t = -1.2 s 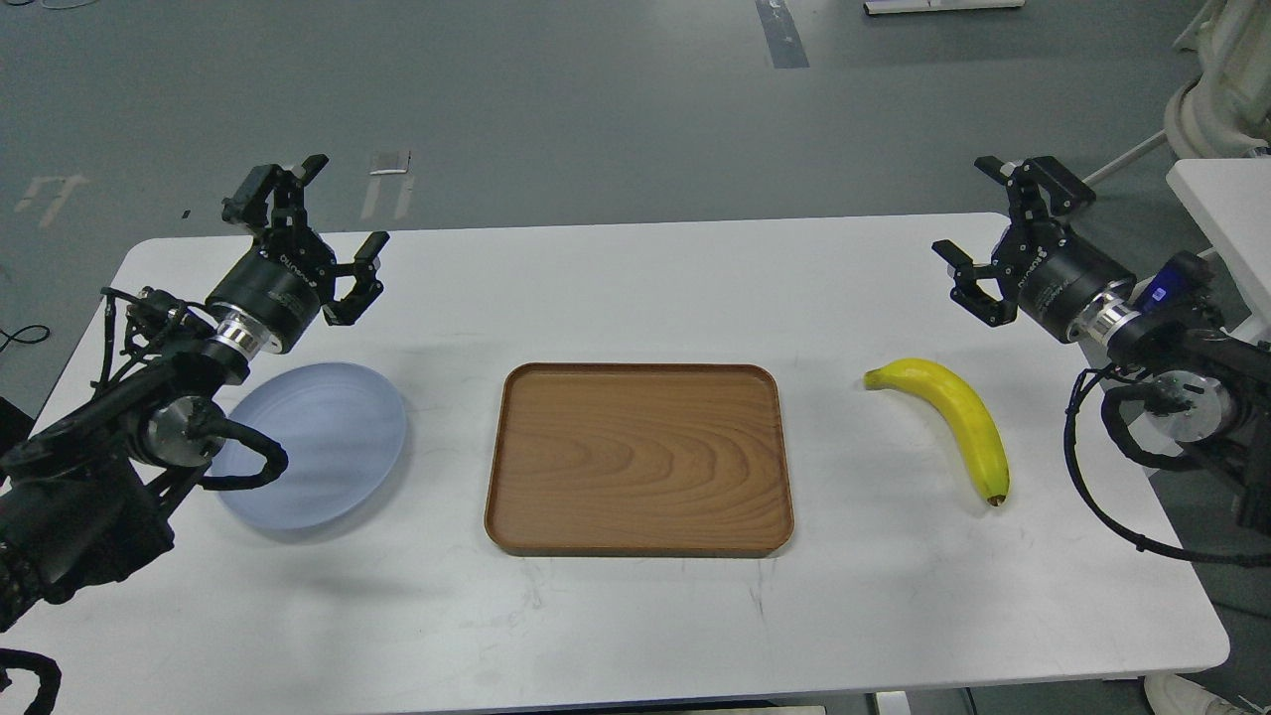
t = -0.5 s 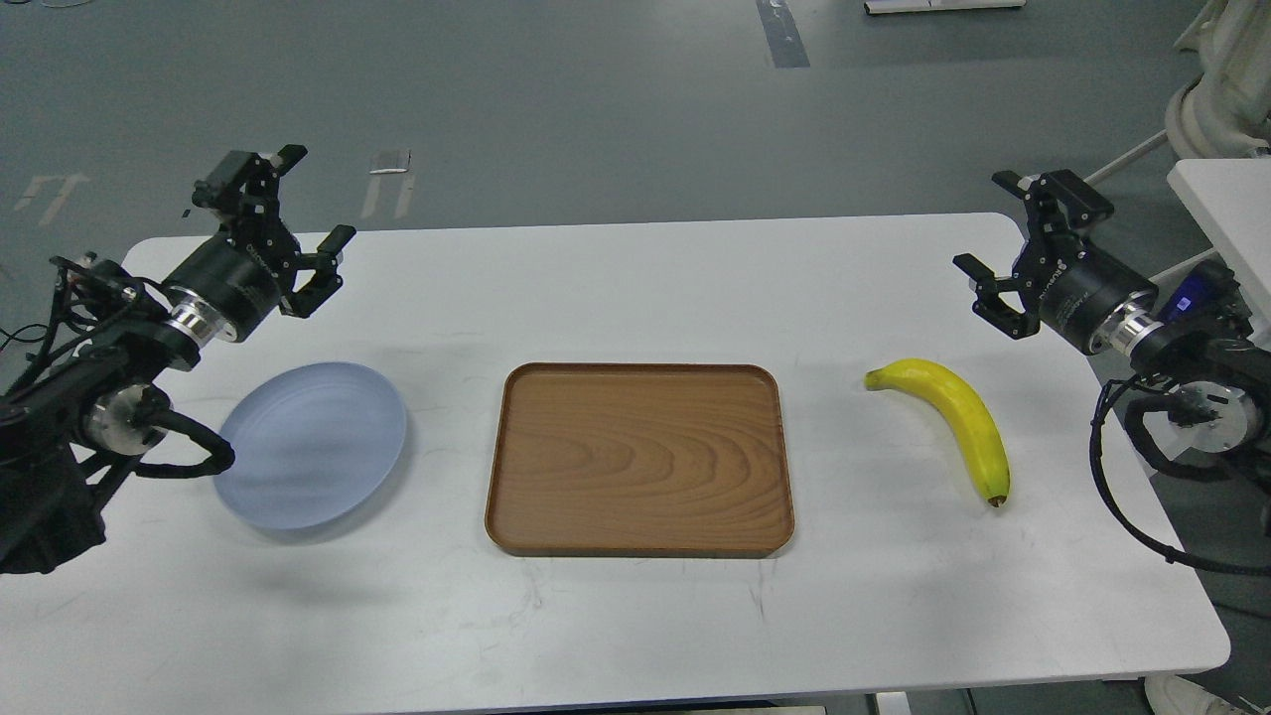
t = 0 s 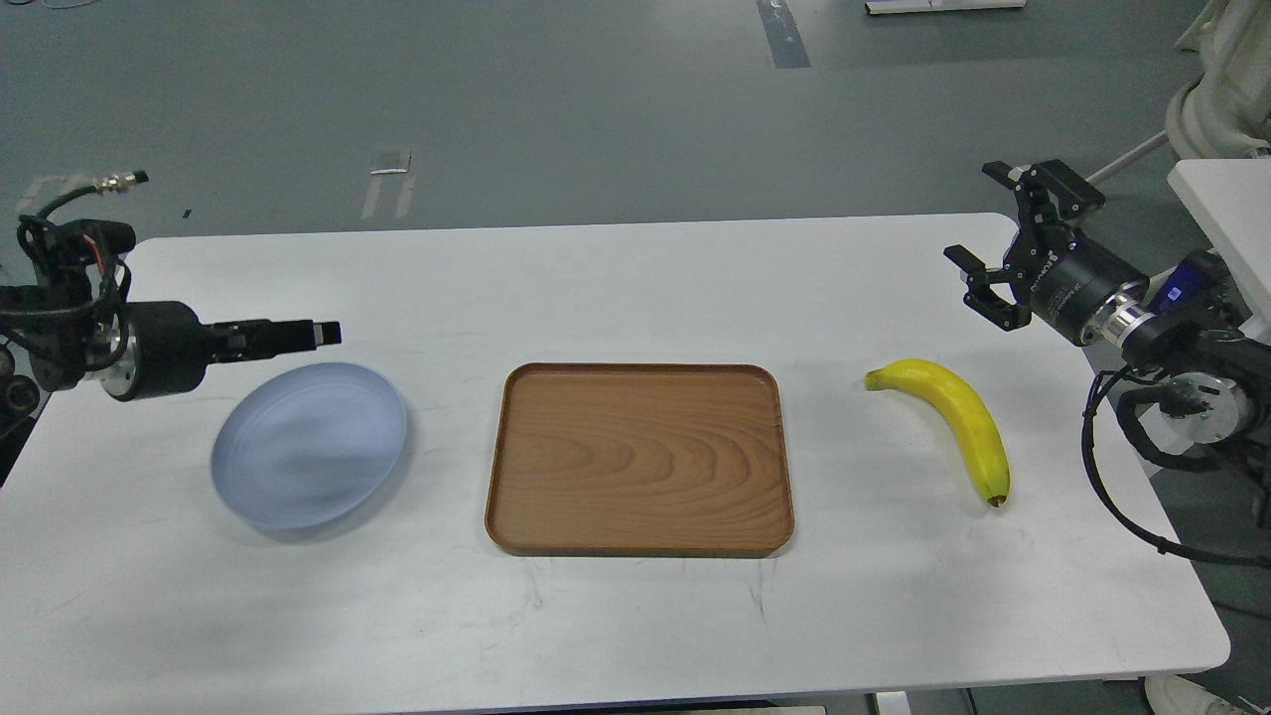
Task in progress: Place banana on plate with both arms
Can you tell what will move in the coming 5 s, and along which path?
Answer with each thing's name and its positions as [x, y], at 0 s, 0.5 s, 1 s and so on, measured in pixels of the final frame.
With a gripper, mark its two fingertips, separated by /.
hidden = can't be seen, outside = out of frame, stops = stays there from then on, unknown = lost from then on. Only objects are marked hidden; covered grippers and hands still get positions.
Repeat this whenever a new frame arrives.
light blue plate: [310, 447] [310, 447] [320, 444] [372, 407] [506, 362] [664, 420] [674, 443] stops
robot's left gripper: [343, 323]/[287, 331] [268, 412]/[212, 402] [252, 426]/[252, 426] [265, 389]/[265, 389] [460, 291]/[460, 291] [610, 359]/[610, 359] [617, 383]/[609, 378] [620, 321]/[563, 311] [386, 118]/[414, 196] [325, 112]/[372, 189] [316, 116]/[366, 192]
robot's right gripper: [996, 163]/[956, 240] [989, 165]/[951, 242] [985, 168]/[949, 246] [984, 168]/[948, 245] [995, 165]/[958, 243] [1007, 162]/[970, 240] [1015, 163]/[978, 241] [1035, 156]/[1003, 235] [995, 225]/[1014, 284] [977, 368]/[1042, 355] [949, 426]/[974, 418]

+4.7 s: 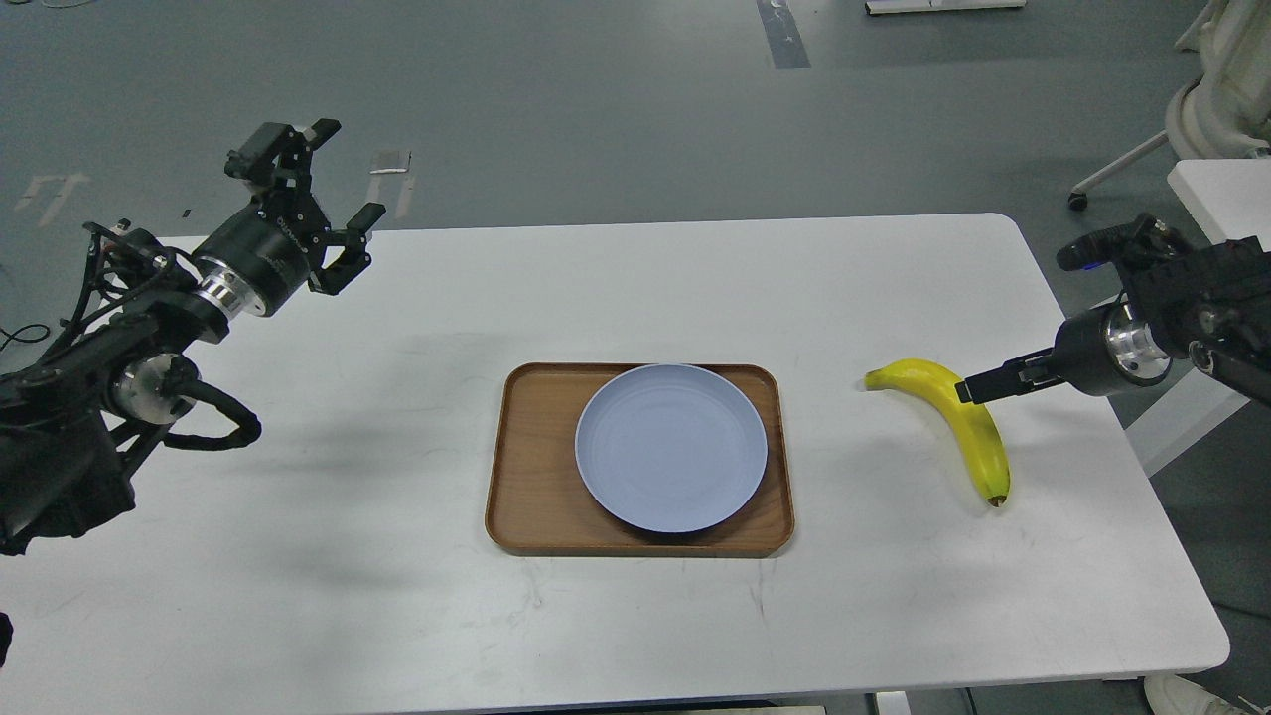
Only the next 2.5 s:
yellow banana: [957, 415] [957, 415] [930, 380] [743, 398] [668, 413] [673, 425]
robot's left gripper: [325, 120]/[372, 196] [315, 115]/[365, 191] [300, 110]/[351, 187] [296, 93]/[350, 171] [270, 85]/[325, 164] [266, 85]/[322, 164]
robot's right gripper: [962, 390]/[1027, 372] [957, 431]/[960, 430] [939, 398]/[939, 398] [738, 370]/[738, 370] [673, 432]/[687, 420] [640, 423]/[695, 391]

